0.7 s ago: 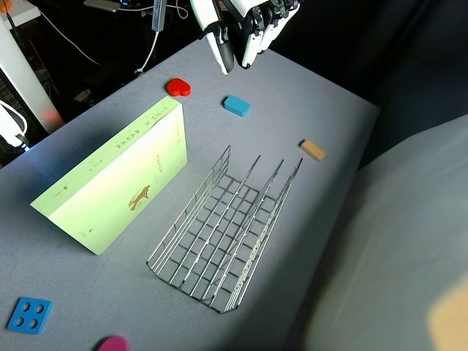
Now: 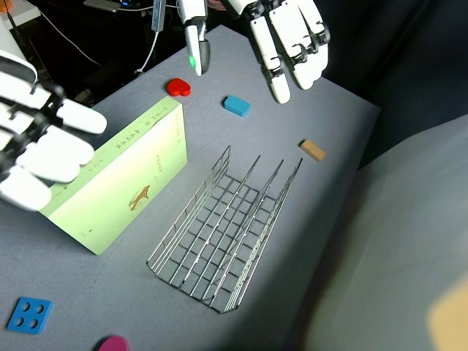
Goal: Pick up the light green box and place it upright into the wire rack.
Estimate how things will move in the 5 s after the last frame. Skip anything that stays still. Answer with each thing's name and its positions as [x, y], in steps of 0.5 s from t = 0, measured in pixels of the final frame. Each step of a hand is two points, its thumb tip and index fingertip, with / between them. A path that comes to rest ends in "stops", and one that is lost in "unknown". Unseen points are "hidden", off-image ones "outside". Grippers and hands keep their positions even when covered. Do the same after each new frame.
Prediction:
light green box: [120, 173] [120, 173] [120, 173] [120, 173] [120, 173] [120, 173] [119, 175] [110, 174] [107, 167] [124, 165] [149, 169]
left robot hand: [4, 121]/[105, 124] [44, 127]/[133, 137] [84, 133]/[161, 149] [94, 135]/[169, 150] [104, 137]/[176, 151] [108, 142]/[176, 156] [113, 146]/[157, 154] [107, 146]/[143, 152] [99, 127]/[142, 136] [113, 118]/[161, 125] [141, 122]/[190, 125]
right robot hand: [200, 75]/[283, 102] [202, 69]/[284, 94] [204, 63]/[286, 87] [210, 58]/[291, 80] [216, 53]/[295, 73] [220, 49]/[300, 67] [222, 49]/[299, 67] stops

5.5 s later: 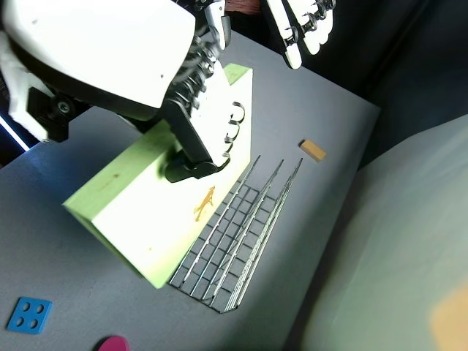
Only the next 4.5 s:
light green box: [174, 173] [188, 174] [189, 185] [191, 192] [195, 201] stops
left robot hand: [168, 127]/[219, 124] [185, 133]/[231, 128] [191, 150]/[231, 146] [195, 164]/[233, 162] [200, 178]/[234, 179] [201, 182]/[234, 184] [195, 180]/[248, 186] [165, 169]/[238, 174] [124, 151]/[208, 151] [33, 113]/[99, 131]
right robot hand: [223, 49]/[295, 68] [223, 49]/[294, 68] [222, 49]/[292, 69] [218, 49]/[290, 70] [214, 49]/[289, 71] [210, 50]/[287, 73] [207, 51]/[284, 75] [206, 51]/[283, 75] [207, 50]/[284, 75] [219, 48]/[254, 57]

